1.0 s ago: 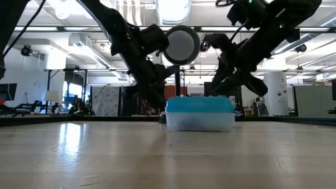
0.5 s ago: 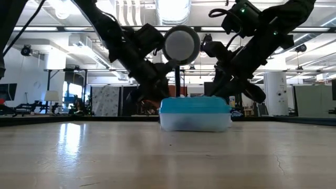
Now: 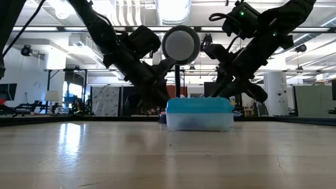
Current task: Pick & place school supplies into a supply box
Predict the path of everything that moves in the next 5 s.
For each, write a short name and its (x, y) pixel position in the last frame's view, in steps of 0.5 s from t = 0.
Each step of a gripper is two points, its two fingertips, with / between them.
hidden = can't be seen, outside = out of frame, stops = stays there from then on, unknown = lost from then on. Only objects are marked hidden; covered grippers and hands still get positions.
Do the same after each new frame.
clear supply box with blue lid: (200, 114) (201, 114) (203, 114) (206, 114) stops
robot's left gripper: (172, 106)/(172, 106) (175, 108)/(175, 108) (172, 110)/(172, 110) (164, 71)/(164, 71) (148, 44)/(148, 44) (143, 32)/(143, 32) (135, 26)/(135, 26) (123, 23)/(123, 23) (116, 35)/(116, 35) (107, 54)/(107, 54) (99, 63)/(99, 63)
robot's right gripper: (212, 104)/(215, 106) (213, 104)/(215, 106) (212, 102)/(215, 104) (213, 64)/(215, 67) (244, 44)/(245, 46) (261, 45)/(261, 48) (263, 31)/(263, 35) (265, 25)/(263, 29) (265, 32)/(263, 36) (265, 32)/(264, 36) (265, 44)/(263, 47)

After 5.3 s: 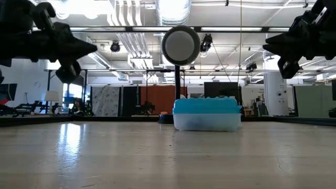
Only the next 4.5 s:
robot's left gripper: (95, 49)/(95, 49) (82, 16)/(82, 16) (83, 39)/(83, 39) (83, 49)/(83, 49) stops

